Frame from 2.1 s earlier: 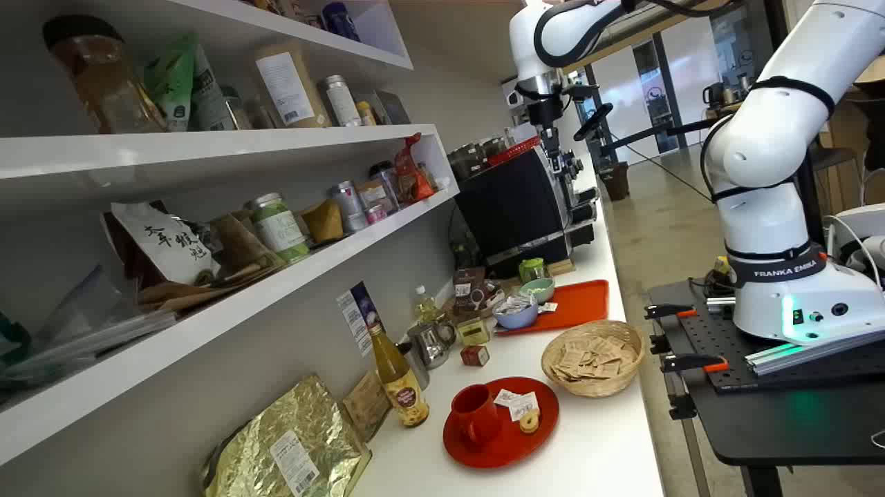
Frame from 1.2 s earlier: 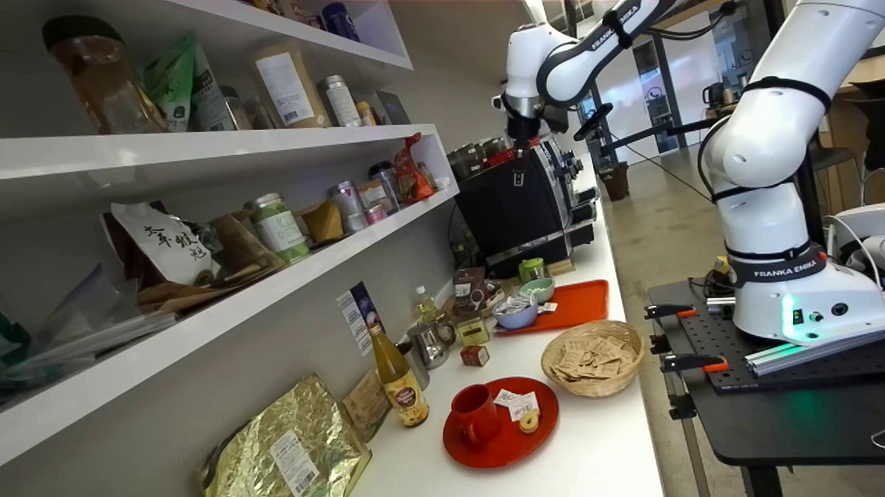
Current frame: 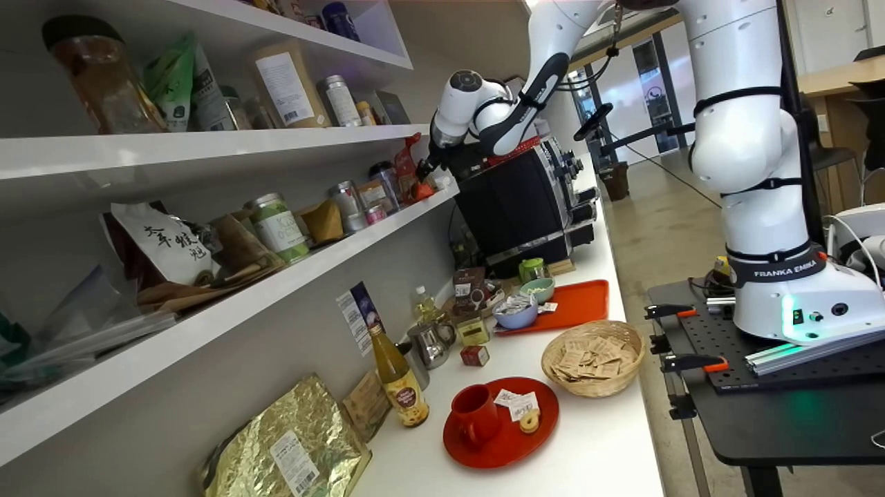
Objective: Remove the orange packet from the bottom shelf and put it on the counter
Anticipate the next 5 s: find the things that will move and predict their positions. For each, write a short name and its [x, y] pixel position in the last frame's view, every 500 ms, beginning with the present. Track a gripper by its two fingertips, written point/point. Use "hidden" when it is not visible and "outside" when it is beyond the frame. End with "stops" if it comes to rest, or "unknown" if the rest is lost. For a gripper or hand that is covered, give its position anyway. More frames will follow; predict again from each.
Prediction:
gripper: [442, 169]/[422, 182] [430, 169]/[410, 182] [421, 171]/[400, 183] [423, 156]/[404, 168] [425, 156]/[407, 169] [428, 158]/[412, 171] [432, 154]/[415, 166] [431, 164]/[416, 176] [424, 177]/[419, 181] [422, 179]/[421, 179] [426, 176]/[425, 177]

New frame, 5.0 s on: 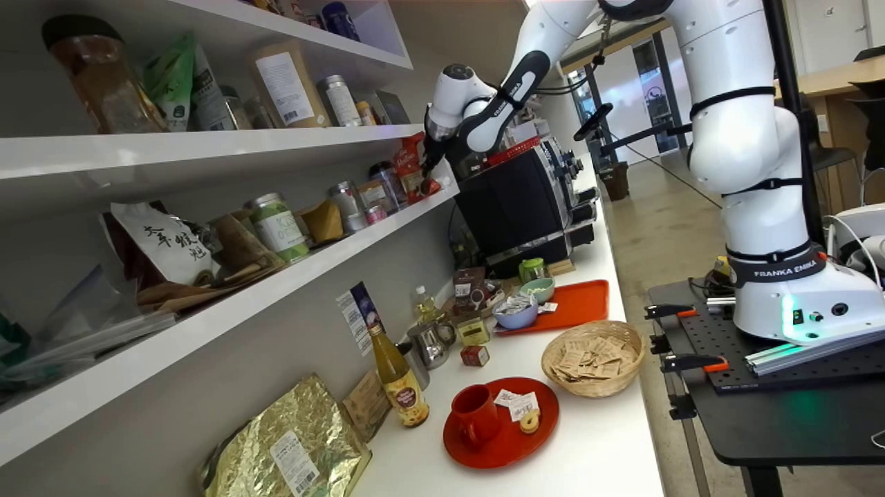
orange Tim Hortons packet: [415, 168] [430, 156] [427, 173] [416, 213] [413, 255] [431, 310] [448, 354] [461, 388] [474, 423] [476, 457] [441, 489]
gripper: [426, 176]/[425, 177] [444, 163]/[444, 164] [443, 182]/[443, 182] [432, 218]/[431, 219] [437, 257]/[437, 257] [463, 312]/[463, 312] [484, 356]/[485, 356] [498, 379]/[499, 380] [514, 411]/[515, 412] [518, 464]/[519, 466] outside

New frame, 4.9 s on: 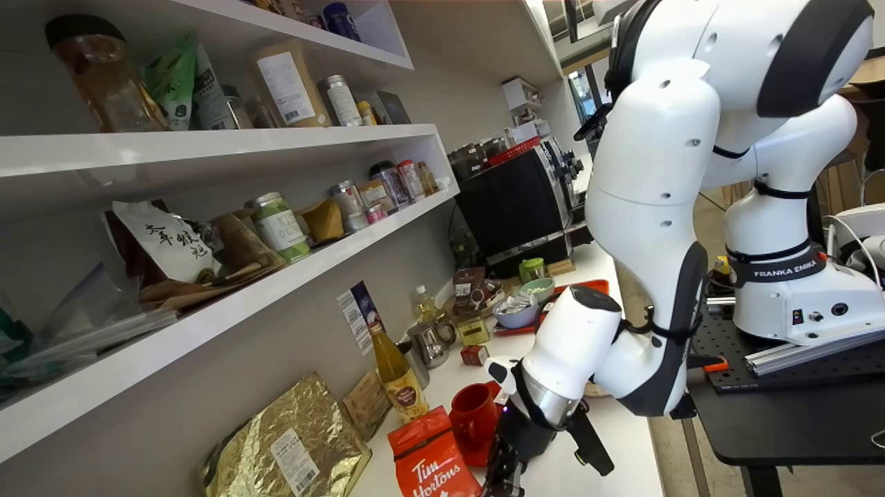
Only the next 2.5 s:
orange Tim Hortons packet: [444, 489] [424, 494] stops
gripper: outside outside [447, 450]/[452, 485] [489, 403]/[514, 432] [541, 354]/[567, 375] [524, 320]/[534, 341]

